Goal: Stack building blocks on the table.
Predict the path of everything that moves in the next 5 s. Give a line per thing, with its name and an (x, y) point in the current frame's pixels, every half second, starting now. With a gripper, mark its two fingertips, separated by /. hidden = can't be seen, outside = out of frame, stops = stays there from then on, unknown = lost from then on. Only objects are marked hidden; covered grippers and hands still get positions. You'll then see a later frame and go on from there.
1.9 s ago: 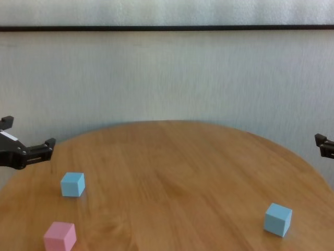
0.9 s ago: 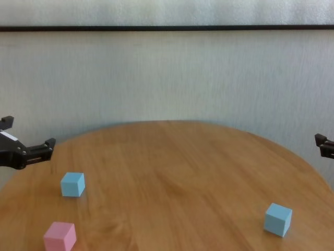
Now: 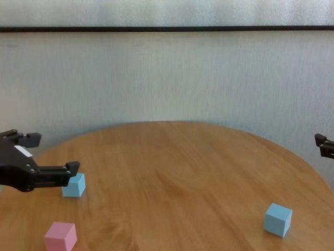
robot's left gripper: (34, 139)/(71, 161) (31, 177)/(72, 193) (44, 203)/(88, 218) (49, 209)/(94, 225) (45, 209)/(90, 225) (47, 214)/(91, 230) (47, 220)/(90, 237) (46, 221)/(88, 237) (45, 220)/(88, 236) (49, 221)/(86, 234) (55, 223)/(80, 232)

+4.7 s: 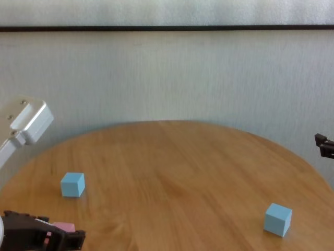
pink cube: (61, 237) (61, 237) (65, 234) (107, 217) (150, 201) (176, 205) (174, 210) (173, 214) (174, 220) (175, 222) (175, 223)
robot's left gripper: (51, 222)/(84, 234) (57, 224)/(78, 232) (70, 213)/(86, 220) (105, 186)/(121, 195) (153, 176)/(168, 186) (177, 186)/(191, 198) (178, 192)/(192, 204) (176, 191)/(192, 205) (172, 188)/(197, 208) (149, 154)/(184, 176) (80, 108)/(122, 124)

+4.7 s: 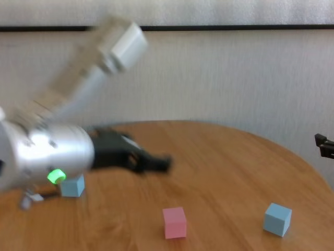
robot's left gripper: (124, 132)/(163, 152) (59, 101)/(103, 116) (51, 100)/(96, 114) (55, 101)/(99, 116) (57, 102)/(101, 117) stops
robot's right gripper: (315, 138)/outside (315, 138)/outside (301, 148)/outside (273, 172)/(308, 154) (265, 196)/(296, 176) (266, 217)/(296, 195) (267, 225)/(296, 203) (265, 223)/(294, 203) (260, 221)/(289, 204) (258, 221)/(287, 204) (261, 219)/(284, 205)

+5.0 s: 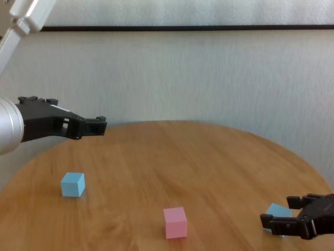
light blue cube: (278, 220) (279, 220) (250, 197) (221, 175) (189, 184) (180, 187) (180, 194) (178, 200) (176, 204) stops
robot's right gripper: (261, 219)/(284, 205) (264, 213)/(278, 204) (248, 189)/(259, 182) (208, 175)/(219, 168) (178, 180)/(190, 172) (168, 184)/(180, 177) (168, 191)/(180, 184) (166, 198)/(178, 190) stops

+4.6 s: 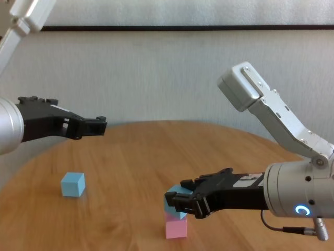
light blue cube: (178, 202) (177, 204) (176, 207) stops
robot's left gripper: (58, 102)/(102, 117) (58, 102)/(102, 117) (58, 102)/(102, 117) (58, 102)/(102, 117) (58, 102)/(102, 117) (58, 102)/(102, 117) (58, 102)/(102, 117) (58, 102)/(102, 117) (59, 104)/(103, 119) (64, 121)/(108, 132) (59, 138)/(104, 146)
robot's right gripper: (166, 199)/(177, 191) (165, 201)/(177, 193) (164, 204)/(175, 196) (163, 205)/(174, 196) (161, 205)/(176, 195) (156, 204)/(181, 187) (166, 177)/(198, 157) (193, 152)/(227, 131) (200, 148)/(234, 125) (198, 149)/(232, 127) (198, 150)/(232, 128)

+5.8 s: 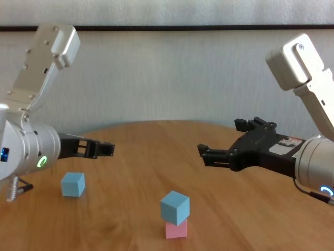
robot's left gripper: (63, 139)/(105, 147) (58, 147)/(100, 154) (57, 156)/(99, 162) (60, 158)/(101, 163) (58, 161)/(99, 166) (58, 166)/(98, 172) (57, 172)/(96, 178) (56, 176)/(96, 182) (60, 179)/(99, 186) (63, 180)/(98, 186) (67, 180)/(92, 185)

